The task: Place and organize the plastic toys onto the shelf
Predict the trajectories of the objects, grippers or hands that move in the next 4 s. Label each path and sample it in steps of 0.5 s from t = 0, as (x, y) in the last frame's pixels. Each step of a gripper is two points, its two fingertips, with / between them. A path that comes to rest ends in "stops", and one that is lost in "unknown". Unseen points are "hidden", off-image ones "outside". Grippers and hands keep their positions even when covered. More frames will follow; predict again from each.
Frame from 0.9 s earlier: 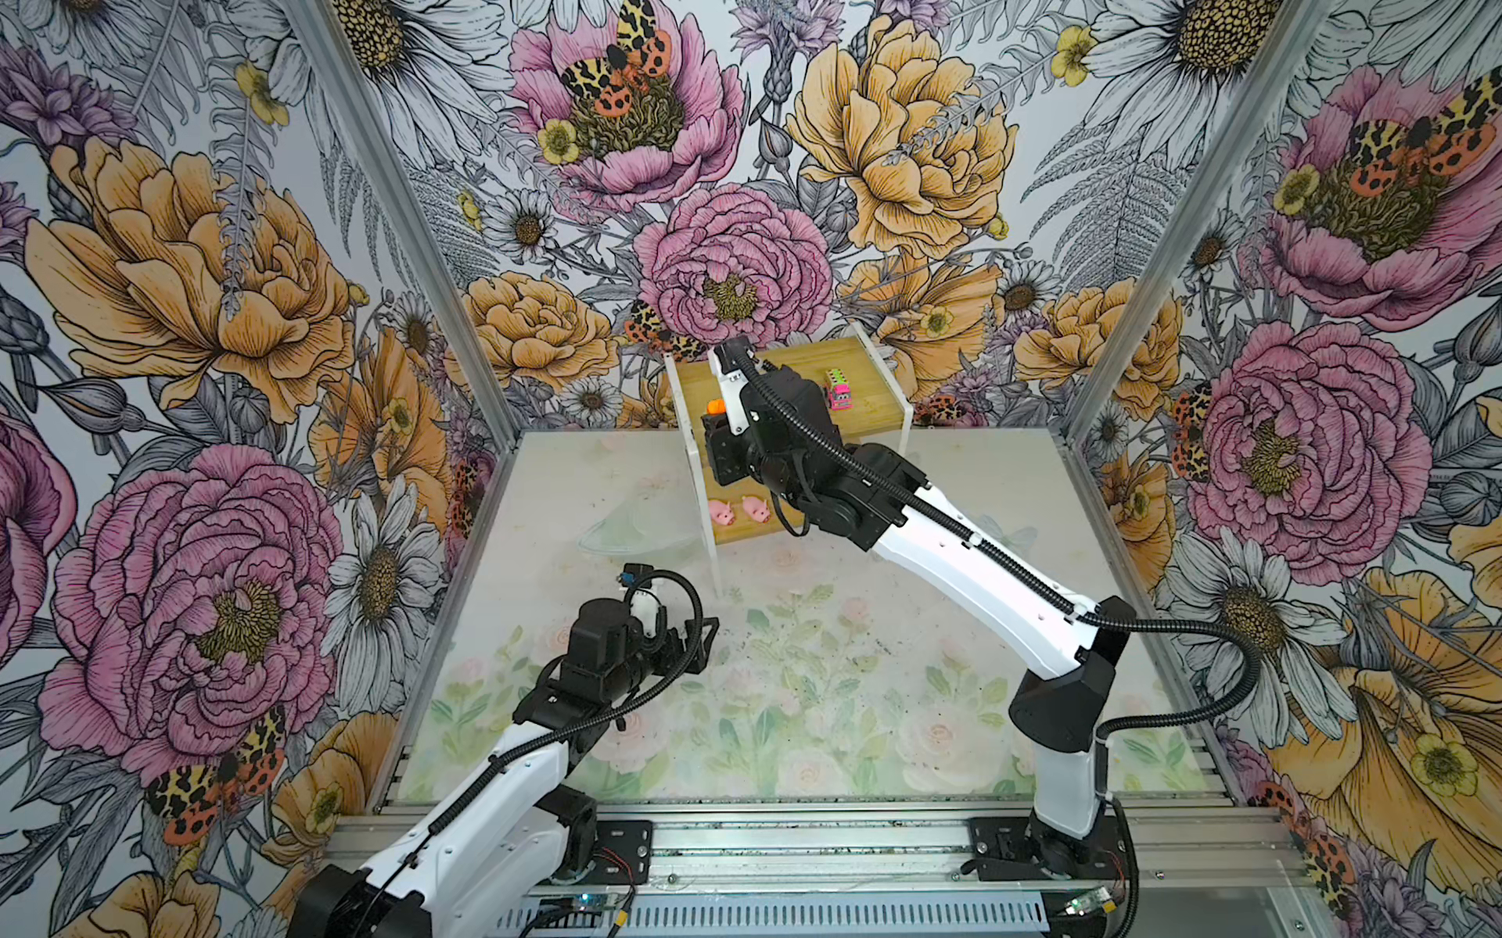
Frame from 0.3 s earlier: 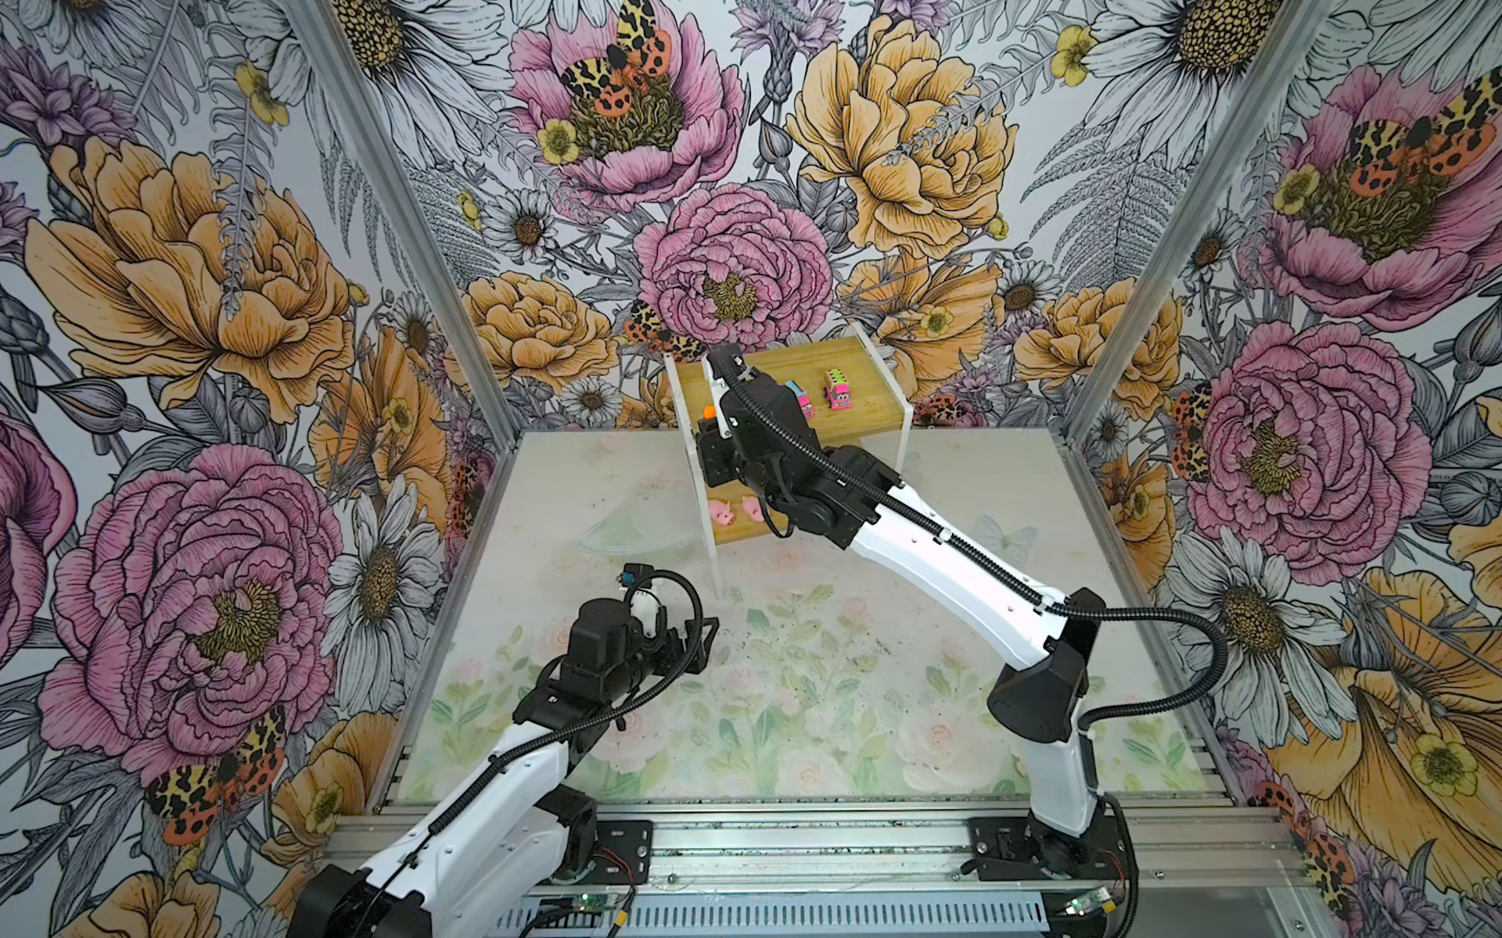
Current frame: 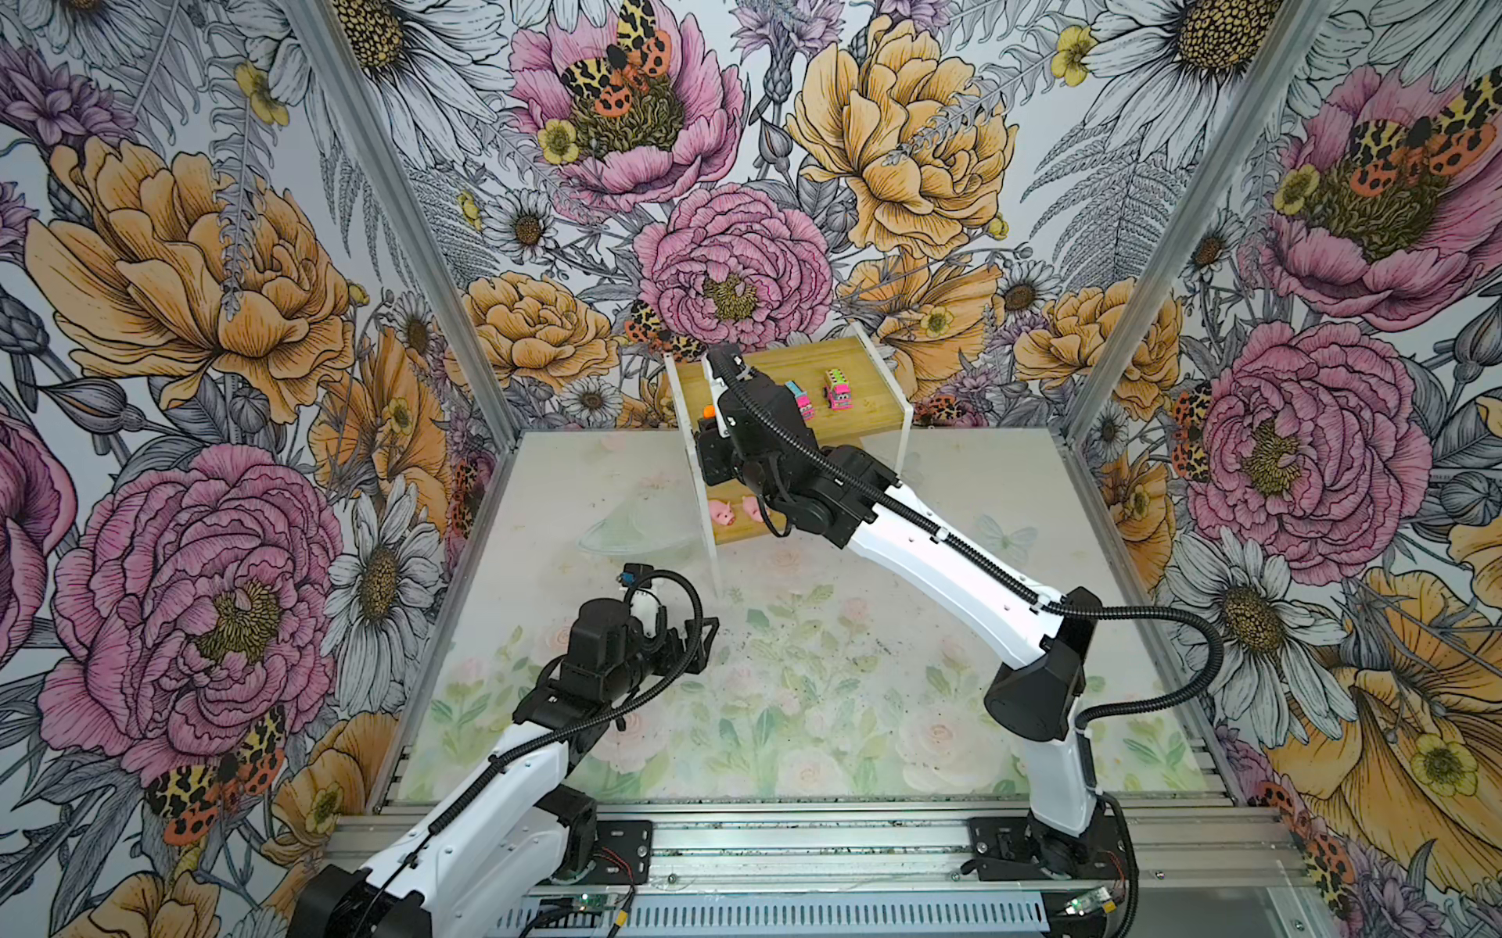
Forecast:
robot's left gripper: (664, 617)/(716, 623) (664, 617)/(716, 623) (664, 617)/(716, 622) (664, 617)/(716, 622) (664, 618)/(716, 623) (664, 619)/(716, 624) (664, 620)/(716, 625) (634, 568)/(692, 570) (571, 546)/(632, 542)
robot's right gripper: (703, 422)/(721, 417) (704, 423)/(722, 418) (703, 422)/(721, 417) (699, 426)/(725, 419) (696, 430)/(730, 421) (706, 437)/(742, 427) (742, 481)/(779, 466) (1003, 507)/(1061, 509) (992, 576)/(1042, 581)

